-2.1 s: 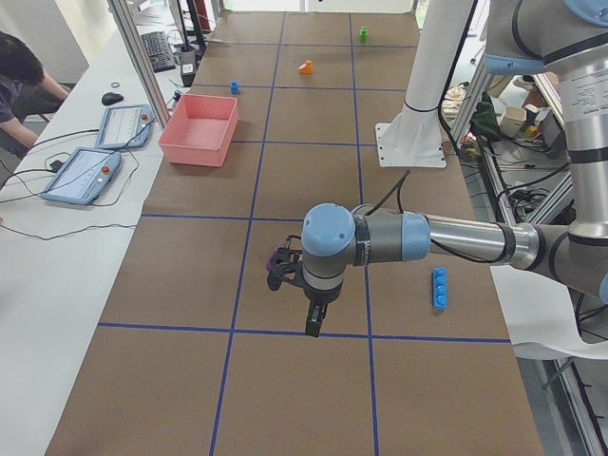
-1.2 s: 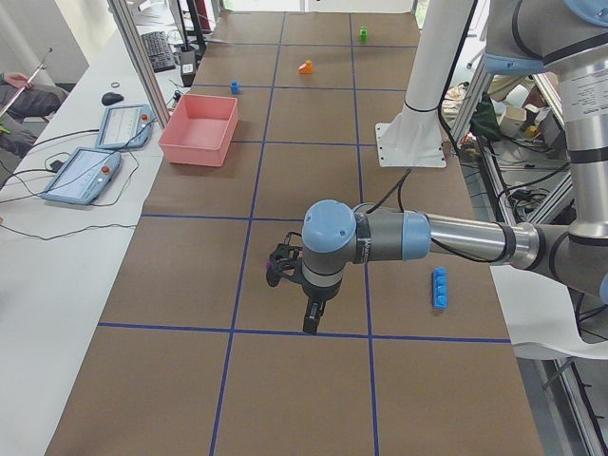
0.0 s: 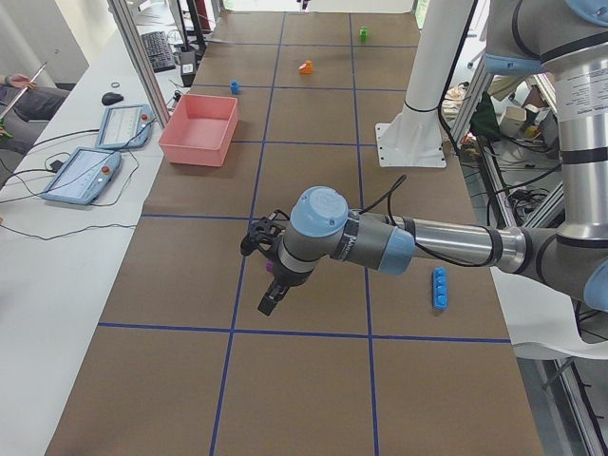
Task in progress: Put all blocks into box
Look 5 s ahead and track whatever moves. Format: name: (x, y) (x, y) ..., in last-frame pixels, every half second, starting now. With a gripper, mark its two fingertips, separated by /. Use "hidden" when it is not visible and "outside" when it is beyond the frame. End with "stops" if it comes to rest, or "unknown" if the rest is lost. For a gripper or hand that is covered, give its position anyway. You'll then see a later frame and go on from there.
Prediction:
orange block: (306, 67) (306, 67) (306, 67) (306, 67) (303, 66) (295, 64) (274, 64) (250, 72) (233, 82) (216, 92) (210, 101)
robot's right gripper: (305, 11)/(300, 4) (308, 34)/(306, 27) (307, 56)/(307, 47) (309, 68)/(309, 58) (307, 74)/(307, 68) (304, 70)/(303, 67) (277, 65)/(277, 63) (238, 78)/(239, 75) (211, 90)/(213, 85) (210, 99)/(212, 94) (210, 102)/(215, 93)

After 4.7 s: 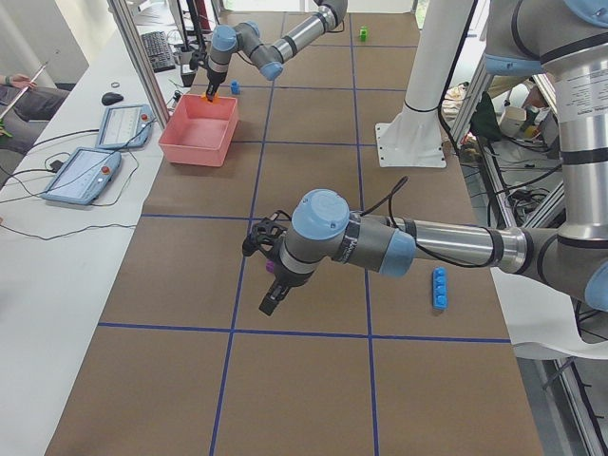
orange block: (209, 96) (211, 104) (214, 112) stops
purple block: (275, 261) (275, 261) (275, 261) (275, 261) (275, 261) (275, 261) (275, 261) (275, 261) (275, 261) (274, 258) (265, 234)
robot's left gripper: (268, 308)/(289, 279) (264, 305)/(286, 277) (264, 292)/(288, 266) (272, 279)/(297, 257) (276, 278)/(303, 261) (267, 277)/(293, 265) (257, 270)/(282, 261) (263, 266)/(288, 257) (267, 266)/(287, 259) (269, 267)/(287, 261) (275, 266)/(284, 263)
robot's right gripper: (211, 101)/(213, 95) (209, 102)/(216, 89) (220, 77)/(225, 64) (254, 38)/(255, 27) (287, 3)/outside outside outside stops

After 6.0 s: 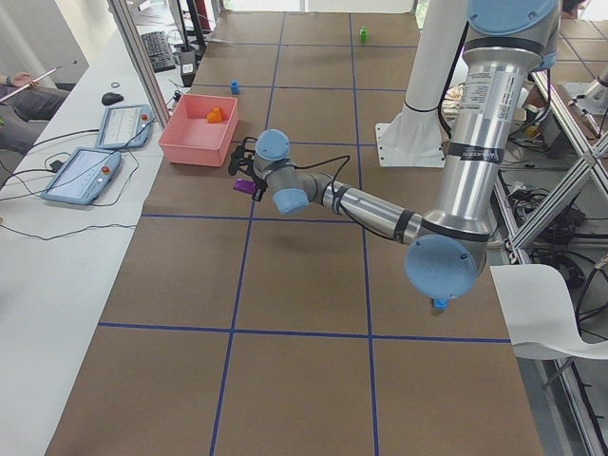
purple block: (246, 187) (227, 143) (211, 122) (202, 123) (204, 132) (209, 143) stops
robot's left gripper: (260, 197)/(263, 189) (240, 148)/(241, 139) (221, 125)/(221, 118) (213, 128)/(214, 122) (212, 128)/(215, 113) (224, 134)/(231, 117) (239, 157)/(251, 141) (245, 170)/(259, 154) stops
robot's right gripper: outside outside outside outside outside outside (282, 25)/(280, 18) (262, 53)/(262, 44) (240, 79)/(243, 69) (232, 89)/(235, 80) (234, 92)/(237, 83)

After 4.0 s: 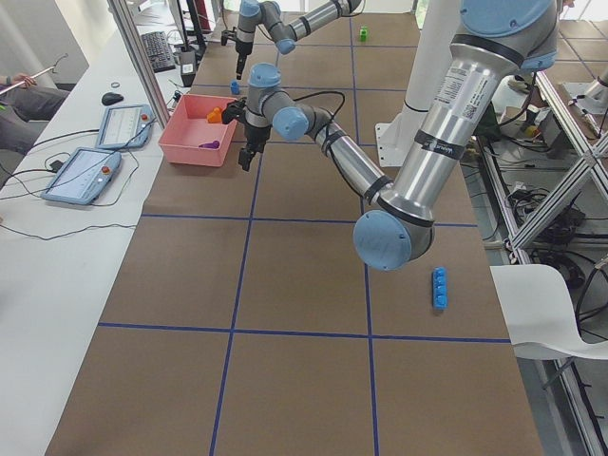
small blue block: (235, 87) (235, 87) (235, 87) (233, 86) (220, 76) (215, 82) (215, 87) hidden hidden hidden hidden
robot's left gripper: (246, 170)/(259, 154) (246, 170)/(259, 154) (246, 170)/(259, 154) (246, 170)/(259, 154) (247, 174)/(260, 157) (247, 174)/(261, 158) (247, 174)/(261, 158) (248, 176)/(261, 160) (262, 189)/(275, 171) (289, 206)/(303, 187) (309, 202)/(323, 184)
robot's right gripper: (239, 80)/(242, 70) (232, 89)/(235, 80) (234, 92)/(237, 83) (235, 91)/(236, 87) (220, 80)/(223, 77) (210, 82)/(214, 79) (218, 94)/(222, 91) (219, 95)/(227, 86) (232, 71)/(238, 61) (263, 36)/(265, 26) (291, 10)/(290, 1)

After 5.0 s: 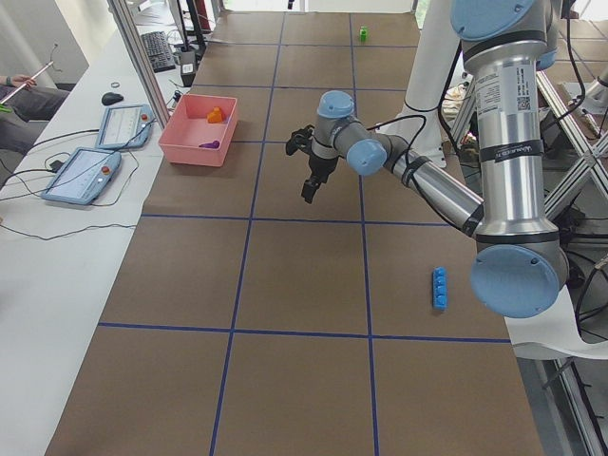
long blue block: (439, 288) (439, 288) (439, 288) (439, 288) (439, 288) (439, 288) (442, 287) (446, 280) (445, 265) hidden (371, 158)
robot's left gripper: (308, 202)/(322, 184) (348, 224)/(364, 207) (380, 251)/(401, 237) (409, 269)/(431, 259) (425, 279)/(448, 271) (428, 287)/(452, 279) (434, 290)/(455, 282) (440, 285)/(449, 281) (438, 257)/(444, 251) (413, 213)/(416, 206) (380, 172)/(382, 164)
robot's right gripper: (290, 11)/(290, 1) outside outside stops

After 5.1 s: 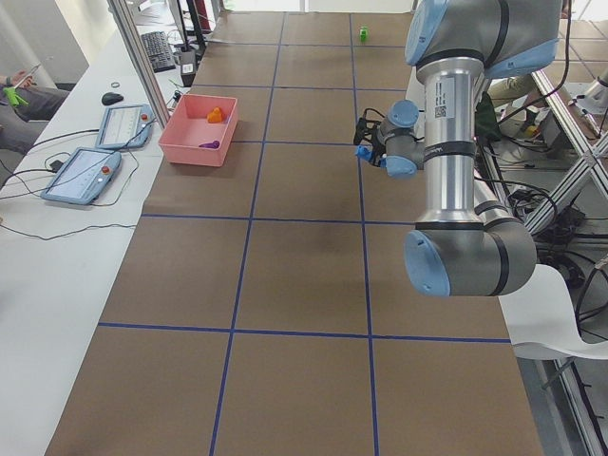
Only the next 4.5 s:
long blue block: (371, 158) (342, 141) (313, 125) (284, 109) (246, 95) (220, 93) (203, 98) (203, 115) (204, 128) (204, 128)
robot's left gripper: (371, 162)/(373, 154) (336, 128)/(339, 120) (307, 117)/(309, 109) (284, 114)/(286, 107) (247, 100)/(249, 93) (213, 92)/(215, 86) (201, 103)/(202, 98) (208, 112)/(211, 101) (213, 105)/(219, 92) (228, 109)/(240, 100)
robot's right gripper: outside outside outside outside outside outside (336, 2)/outside (337, 3)/outside (338, 3)/outside (349, 6)/outside

